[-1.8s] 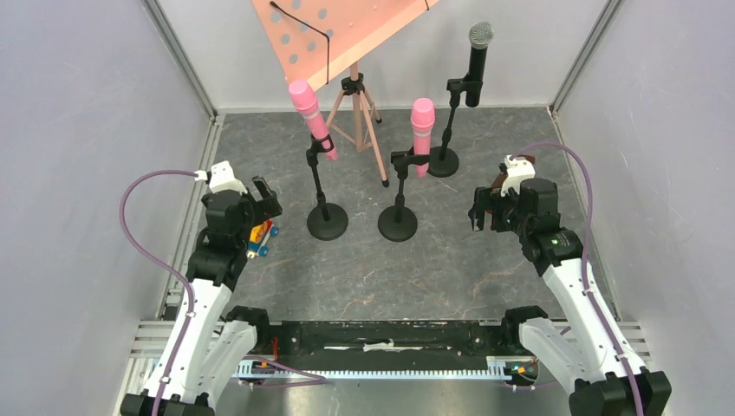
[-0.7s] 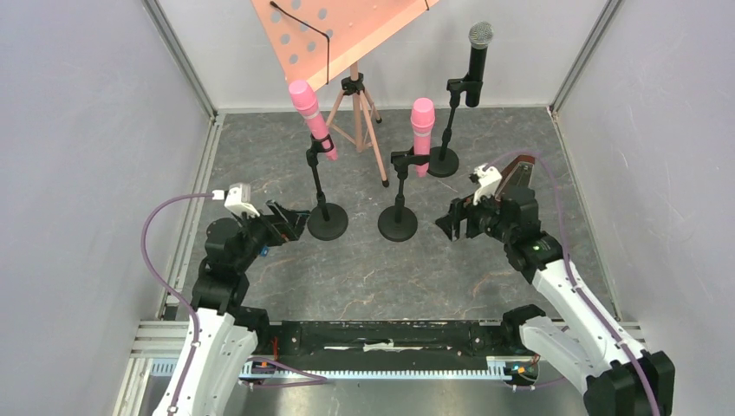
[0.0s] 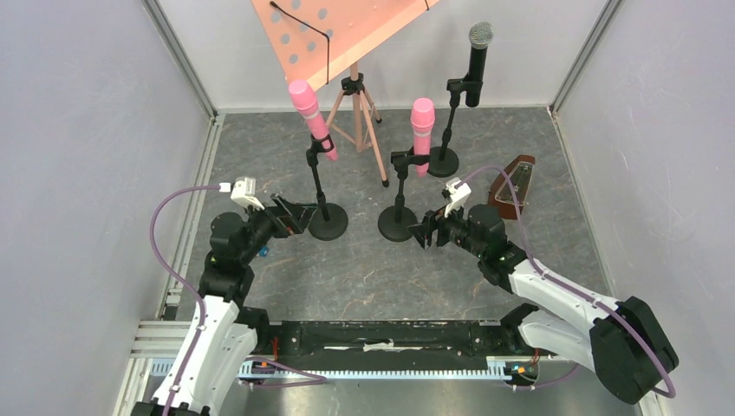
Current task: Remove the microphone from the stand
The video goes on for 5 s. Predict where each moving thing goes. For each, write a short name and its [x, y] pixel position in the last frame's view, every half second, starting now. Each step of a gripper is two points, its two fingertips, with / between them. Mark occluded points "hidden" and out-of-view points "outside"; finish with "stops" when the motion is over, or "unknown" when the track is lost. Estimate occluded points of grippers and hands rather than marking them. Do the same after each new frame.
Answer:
pink microphone: [314, 120] [314, 120] [313, 119] [316, 122] [342, 152] [344, 155] [346, 158] [347, 161] [346, 162] [346, 164] [343, 170]
black microphone stand with round base: [326, 190] [326, 190] [326, 189] [330, 195] [356, 228] [358, 228] [359, 229] stops
robot's left gripper: [293, 207]/[315, 203] [300, 183]/[325, 185] [315, 163]/[332, 171] [323, 166]/[326, 167] [354, 202]/[357, 204] [347, 212]/[359, 213] [336, 220]/[370, 227] [323, 223]/[354, 237] [320, 226]/[350, 241] [322, 228]/[353, 243] [336, 220]/[361, 236]
robot's right gripper: [409, 227]/[427, 216] [410, 235]/[427, 224] [418, 235]/[437, 224] [423, 235]/[443, 225] [415, 238]/[432, 231] [396, 247]/[411, 241] [387, 252]/[401, 246] [371, 248]/[384, 242] [357, 241]/[365, 238] [358, 243]/[362, 241] [360, 251]/[363, 248]

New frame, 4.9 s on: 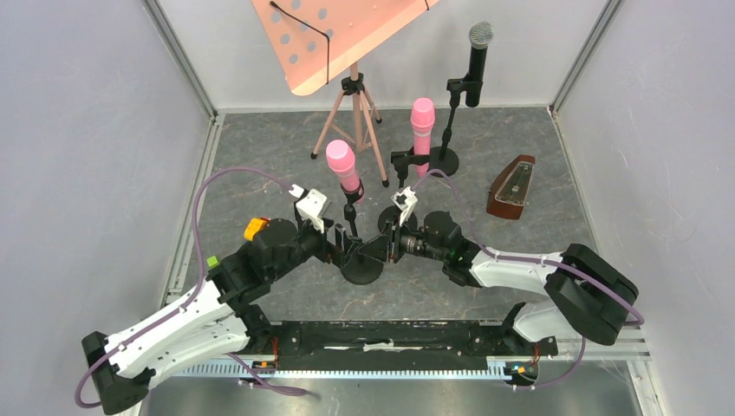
pink microphone: [343, 170] [343, 170] [342, 170] [344, 171] [348, 173] [352, 170] [358, 167] [360, 165] [358, 167] stops
robot's left gripper: [334, 222]/[361, 238] [351, 220]/[368, 233] [361, 225]/[367, 230] stops
robot's right gripper: [360, 250]/[362, 247] [364, 253]/[366, 250] [365, 253]/[367, 249] [373, 255]/[379, 249] [377, 253]/[380, 249] [375, 255]/[377, 252] [373, 254]/[374, 252] [371, 253]/[372, 251] stops

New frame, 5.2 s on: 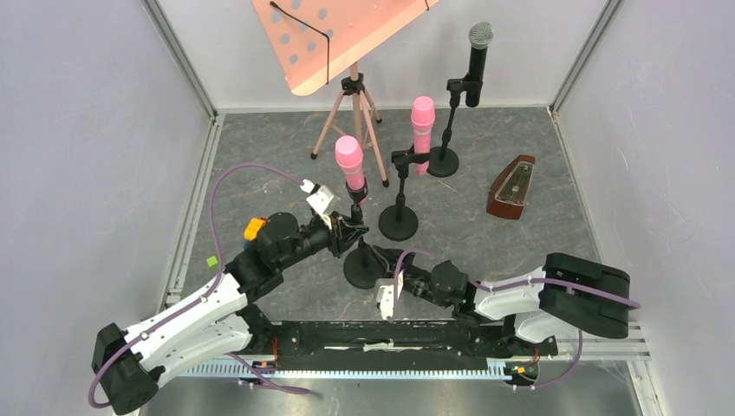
robot's right gripper: [370, 250]/[371, 247] [373, 261]/[384, 240] [381, 251]/[393, 242] [371, 245]/[375, 249] [383, 243]/[388, 251] [376, 246]/[382, 255] [371, 247]/[375, 254] [372, 251]/[372, 252] [370, 251]/[371, 251] [366, 251]/[368, 249] [362, 254]/[368, 240]

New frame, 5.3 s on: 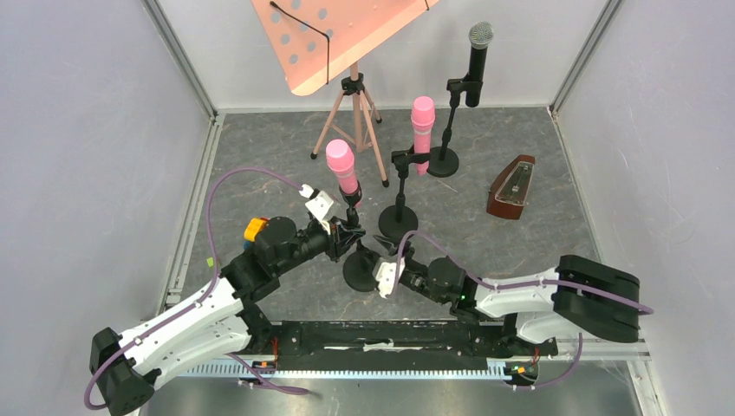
robot's right gripper: [366, 254]/[373, 236] [369, 256]/[383, 240] [372, 251]/[382, 243] [370, 252]/[370, 252] [370, 247]/[370, 247] [370, 243]/[370, 243] [379, 255]/[384, 242] [368, 249]/[386, 232] [387, 249]/[393, 251] [372, 251]/[372, 261] [367, 259]/[368, 267]

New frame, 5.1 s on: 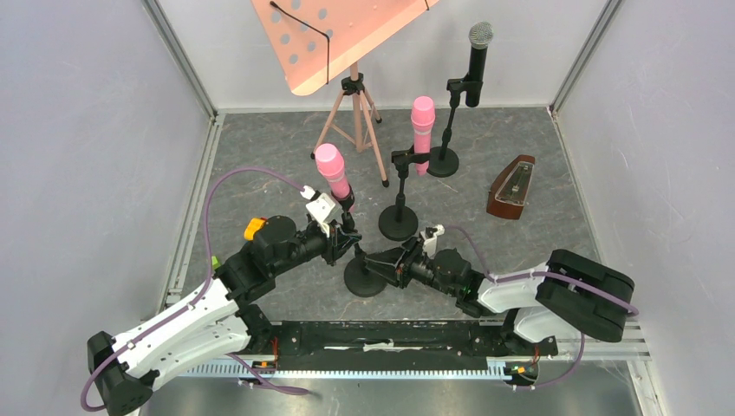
pink microphone: [334, 176] [333, 173] [332, 175] [335, 177] [342, 177] [346, 185] [351, 194] [357, 205] [359, 212] [361, 218] [361, 219]
black microphone stand with round base: [362, 244] [359, 242] [358, 241] [360, 242] [363, 242] [363, 246] [364, 250] [364, 255] stops
robot's left gripper: [358, 232]/[361, 235] [356, 231]/[359, 234] [356, 229]/[358, 232] [359, 231]/[362, 234] [363, 232]/[365, 235] [362, 235]/[367, 240] [362, 235]/[367, 242] [359, 234]/[368, 245] stops
robot's right gripper: [366, 257]/[367, 263] [363, 255]/[363, 256] [362, 253]/[366, 252] [382, 240]/[398, 230] [363, 207]/[386, 188] [356, 214]/[378, 196] [358, 222]/[376, 208] [363, 231]/[381, 218] [373, 246]/[392, 232] [368, 234]/[388, 212] [357, 230]/[377, 205]

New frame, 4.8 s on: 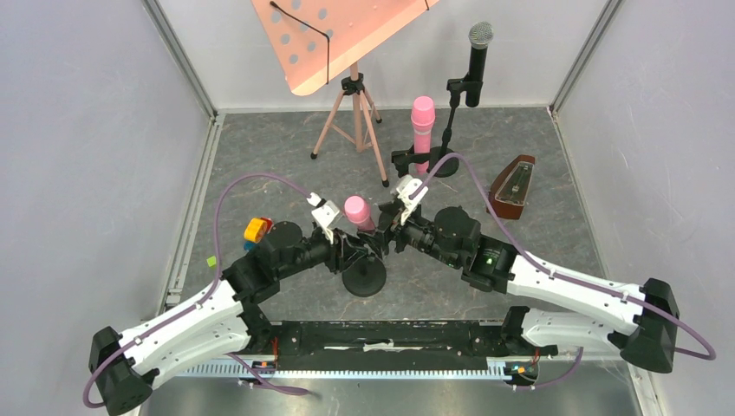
robot's right gripper: [358, 231]/[378, 207] [354, 225]/[373, 199] [351, 218]/[367, 198] [349, 222]/[357, 209] [346, 225]/[359, 207] [348, 219]/[356, 208] [350, 216]/[360, 206] [347, 217]/[358, 207] [345, 221]/[354, 210] [350, 214]/[361, 203] [356, 216]/[368, 206]

